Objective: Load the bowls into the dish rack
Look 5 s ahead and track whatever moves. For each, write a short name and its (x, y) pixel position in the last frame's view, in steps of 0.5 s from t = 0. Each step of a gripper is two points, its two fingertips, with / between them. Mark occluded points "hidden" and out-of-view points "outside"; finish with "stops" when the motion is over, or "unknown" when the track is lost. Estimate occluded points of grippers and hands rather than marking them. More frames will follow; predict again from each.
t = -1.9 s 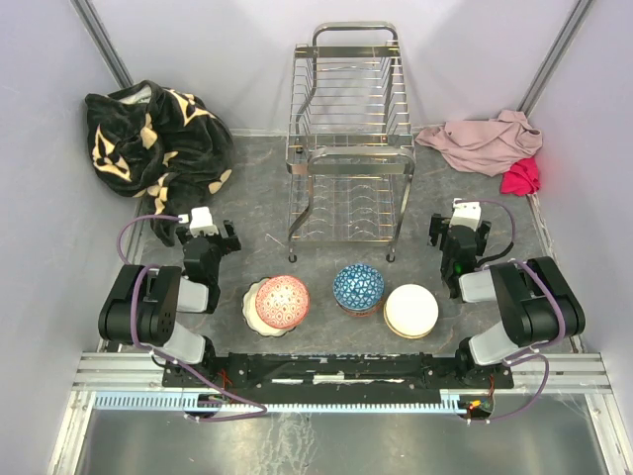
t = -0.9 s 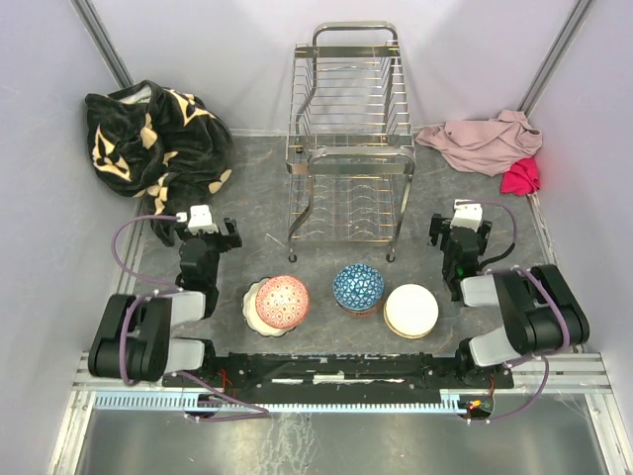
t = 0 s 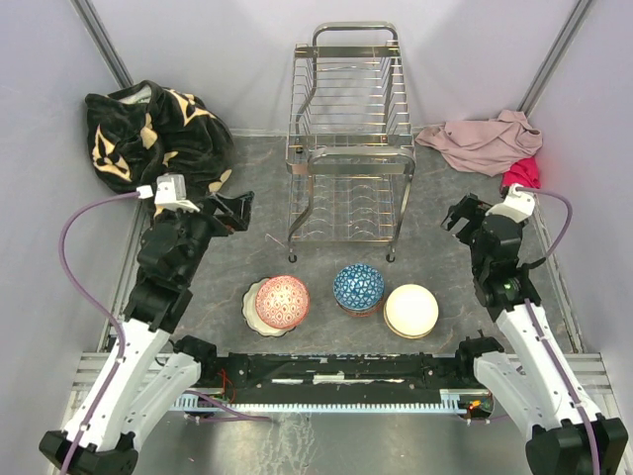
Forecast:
red patterned bowl: (282, 302) (282, 302) (282, 302) (282, 302) (282, 302) hidden hidden hidden hidden hidden (232, 226)
robot's left gripper: (222, 195)/(251, 191) (245, 219)/(269, 212) (255, 252)/(282, 246) (271, 279)/(304, 280) (290, 302)/(322, 307) (298, 303)/(319, 307) (309, 303)/(309, 303) (301, 295)/(301, 295) (289, 286)/(289, 286) (270, 261)/(270, 261) (241, 215)/(241, 215)
robot's right gripper: (454, 207)/(485, 221) (446, 217)/(477, 230) (441, 220)/(471, 233) stops

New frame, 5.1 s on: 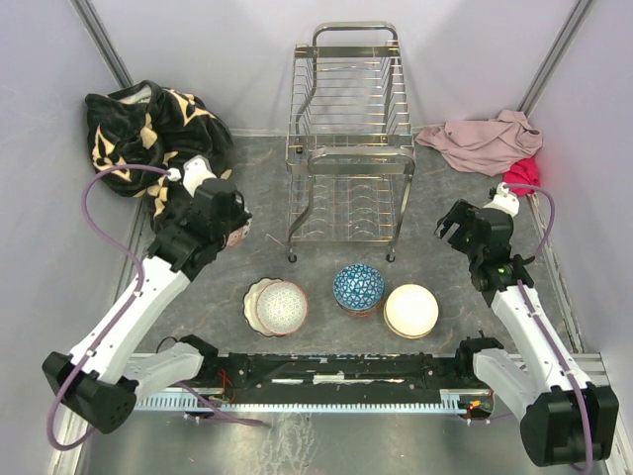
red patterned bowl: (232, 226) (255, 195) (278, 164) (299, 153) (321, 142) stops
robot's left gripper: (239, 206)/(239, 206) (245, 177)/(245, 177) (271, 154)/(271, 154) (299, 141)/(299, 141) (311, 132)/(311, 132) (312, 139)/(312, 139) (314, 137)/(314, 137) (316, 132)/(316, 132) (314, 141)/(314, 141) (313, 148)/(313, 148) (317, 147)/(319, 142)
robot's right gripper: (442, 221)/(469, 234) (440, 223)/(468, 236) (438, 224)/(465, 236) (428, 217)/(454, 227) (426, 213)/(451, 222) stops

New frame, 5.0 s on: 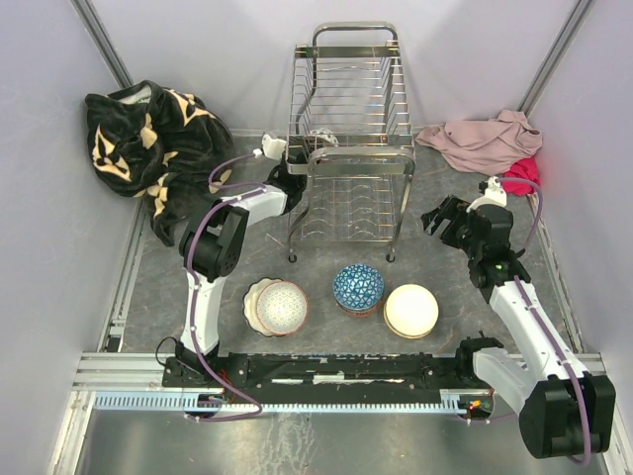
robot's left gripper: (317, 147)/(320, 141) (317, 149)/(323, 139) (274, 155)/(283, 141) (254, 185)/(269, 170) (241, 227)/(263, 216) (246, 225)/(269, 217) (247, 228)/(269, 220) (243, 231)/(266, 224) (248, 237)/(270, 229) stops
robot's right gripper: (424, 216)/(448, 225) (423, 216)/(448, 225) (425, 218)/(451, 228) (428, 229)/(454, 241) (435, 244)/(461, 255) (433, 268)/(455, 279) (430, 284)/(450, 295) (426, 290)/(448, 299) (422, 296)/(444, 301) (423, 298)/(433, 299) (429, 300)/(429, 300)

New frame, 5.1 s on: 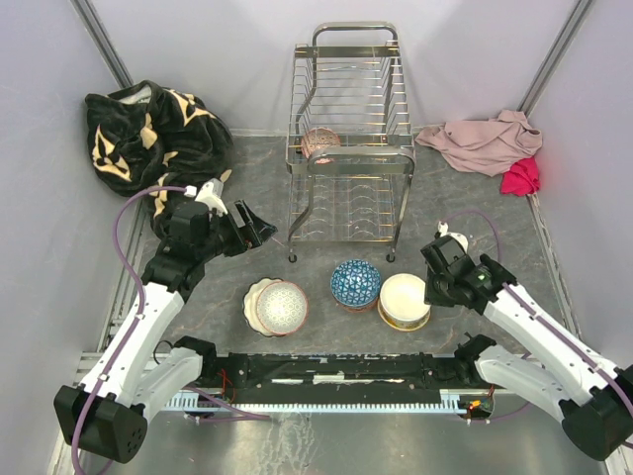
plain white bowl: (405, 300) (420, 257) (439, 205) (428, 173) (403, 149) (376, 135) (364, 141) (360, 142) (360, 137) stops
robot's left gripper: (252, 237)/(274, 229) (252, 237)/(275, 229) (253, 238)/(275, 229) (257, 235)/(279, 227) (260, 235)/(281, 226) (261, 234)/(282, 226) (261, 231)/(283, 222) (261, 231)/(282, 222) (261, 231)/(283, 222) (263, 232)/(284, 222) (266, 233)/(288, 224)
robot's right gripper: (430, 298)/(430, 298) (445, 275)/(445, 275) (466, 221)/(466, 221) (467, 177)/(467, 177) (426, 159)/(426, 159) (387, 134)/(387, 134) (378, 135)/(378, 135) (378, 131)/(378, 131) (378, 126)/(378, 126) (378, 122)/(378, 122) (378, 119)/(378, 119)

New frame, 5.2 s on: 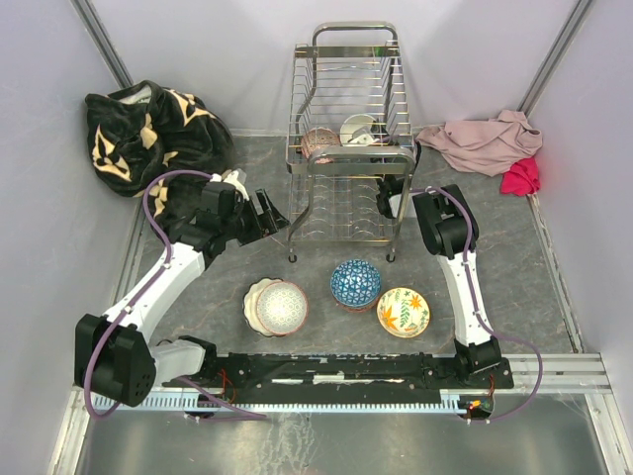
plain white bowl: (359, 133) (362, 139) (365, 143) (364, 145) (363, 145) (365, 146) (370, 146) (404, 134) (435, 166) (426, 219) (426, 222)
robot's right gripper: (378, 120)/(378, 120) (382, 127)/(382, 127) (381, 132)/(381, 132) (379, 138)/(379, 138) (376, 134)/(376, 134) (374, 136)/(374, 136) (390, 137)/(390, 137) (427, 131)/(427, 131) (461, 170)/(461, 170) (449, 222)/(449, 222) (437, 222)/(455, 226)

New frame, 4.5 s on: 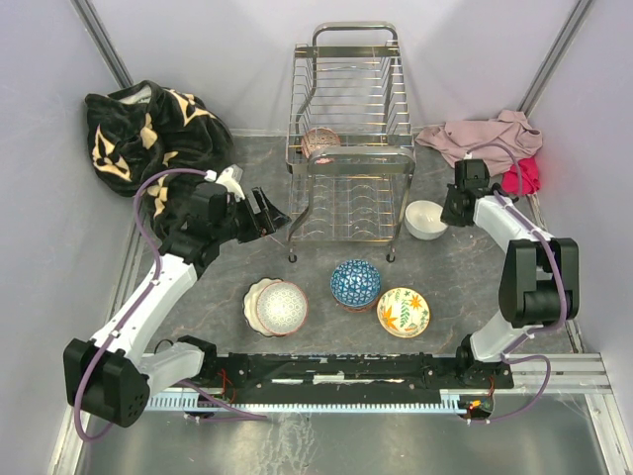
plain white bowl: (426, 220) (426, 222) (425, 223) (425, 224) (425, 224) (426, 223) (427, 221) (425, 218) (421, 210) (402, 176) (392, 156)
robot's right gripper: (449, 222)/(449, 222) (438, 222)/(455, 226) (430, 218)/(457, 223) (432, 219)/(451, 223) (441, 221)/(448, 223) (444, 219)/(448, 220) (444, 214)/(450, 215) (444, 216)/(448, 217) (444, 218)/(444, 218) (440, 163)/(440, 163) (412, 154)/(412, 154)

